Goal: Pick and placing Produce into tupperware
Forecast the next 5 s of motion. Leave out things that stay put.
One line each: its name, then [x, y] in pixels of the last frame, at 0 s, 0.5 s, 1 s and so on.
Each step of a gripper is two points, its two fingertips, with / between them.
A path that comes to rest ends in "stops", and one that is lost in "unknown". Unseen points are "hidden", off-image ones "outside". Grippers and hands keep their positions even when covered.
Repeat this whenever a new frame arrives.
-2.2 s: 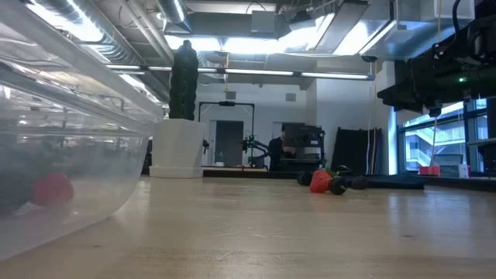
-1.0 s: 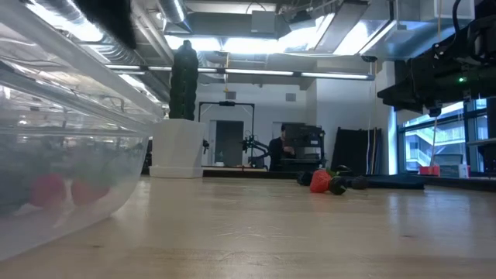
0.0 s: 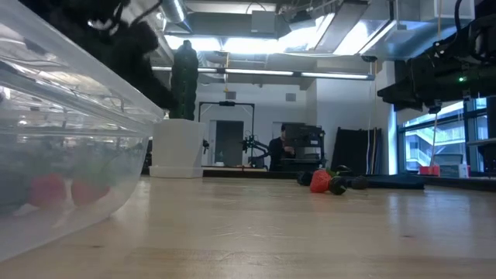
robot's left gripper: [178, 106]/[178, 103] [167, 113]/[167, 110] [158, 109]/[158, 107] [158, 108]/[159, 107] [149, 82]/[147, 79] [137, 79]/[135, 76] [136, 80]/[134, 77] [136, 80]/[134, 77] [136, 81]/[135, 79] [136, 81]/[135, 79] [135, 88]/[133, 86]
robot's right gripper: [377, 95]/[382, 100] [377, 95]/[382, 100] [376, 93]/[381, 100] [377, 75]/[381, 86] [377, 75]/[381, 86] [377, 75]/[381, 86] [379, 57]/[383, 75] [367, 49]/[370, 65] [339, 112]/[343, 123] [349, 149]/[349, 150] [358, 171]/[357, 171]

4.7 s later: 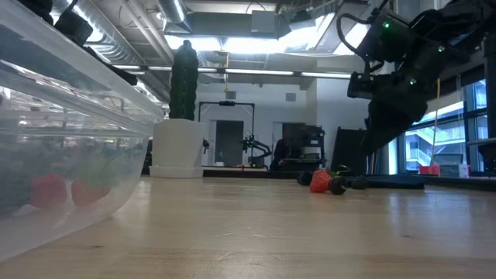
dark blackberry: [359, 183] [359, 183] [359, 183] [359, 183] [359, 183] [359, 183] [359, 183] [358, 183] [312, 154] [235, 105] [159, 57]
robot's right gripper: [356, 157]/[355, 159] [355, 180]/[355, 177] [358, 190]/[359, 186] [358, 190]/[356, 185] [356, 190]/[354, 183] [355, 189]/[356, 183] [356, 188]/[356, 184] [355, 187]/[355, 185] [333, 167]/[334, 167] [252, 33]/[252, 41] [162, 33]/[163, 41]

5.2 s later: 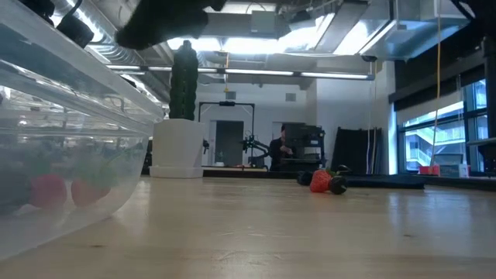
dark blackberry: [129, 37] [80, 95] [53, 141] [57, 168] [60, 195] stops
robot's right gripper: [130, 26]/[133, 37] [62, 75]/[71, 86] [41, 107]/[57, 117] [100, 16]/[112, 51] [250, 27]/[250, 46] [332, 103]/[327, 101] [342, 145]/[349, 144] [319, 143]/[332, 148] [324, 159]/[339, 162] [332, 190]/[347, 189] [330, 194]/[344, 193]

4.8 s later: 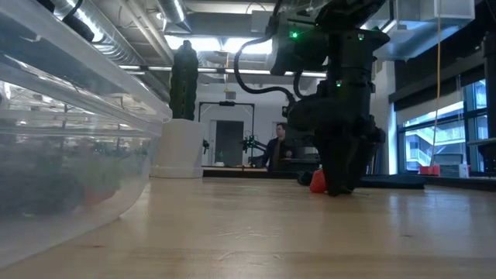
dark blackberry: [337, 185] [337, 185] [329, 185] [329, 185] [255, 101] hidden hidden [82, 29] [53, 112] [57, 160] [58, 161]
robot's right gripper: [330, 194]/[344, 193] [332, 194]/[342, 194] [335, 194]/[339, 194] [337, 194]/[337, 194] [266, 129]/[266, 129] outside outside [79, 7]/[79, 7] [66, 113]/[66, 113] [61, 115]/[69, 121] [50, 64]/[99, 107]

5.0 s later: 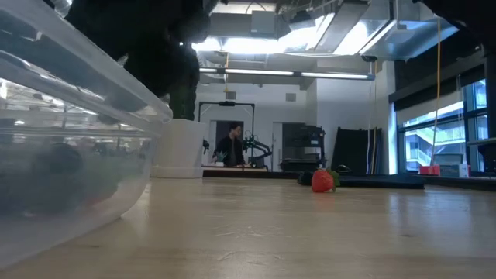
red strawberry: [324, 181] [324, 181] [324, 181] [324, 181] [324, 181] [324, 181] [324, 181] [324, 181] [319, 178] [304, 163] [272, 130]
robot's right gripper: [50, 64]/[99, 107] outside/[192, 24] [280, 43]/[270, 53] [287, 96]/[275, 101] [311, 149]/[299, 148] [322, 183]/[309, 182] [321, 188]/[309, 185] [320, 187]/[311, 186] [318, 188]/[312, 185] [315, 187]/[312, 185] [260, 120]/[260, 126]

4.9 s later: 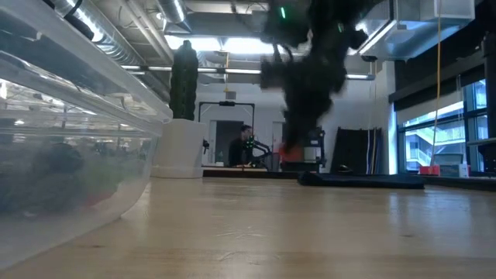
red strawberry: [291, 152] [196, 44] hidden hidden hidden hidden hidden hidden hidden hidden hidden
robot's right gripper: [282, 151]/[281, 155] outside outside outside outside outside outside/[226, 12] [250, 23]/[241, 53] [459, 123]/[456, 139] outside outside

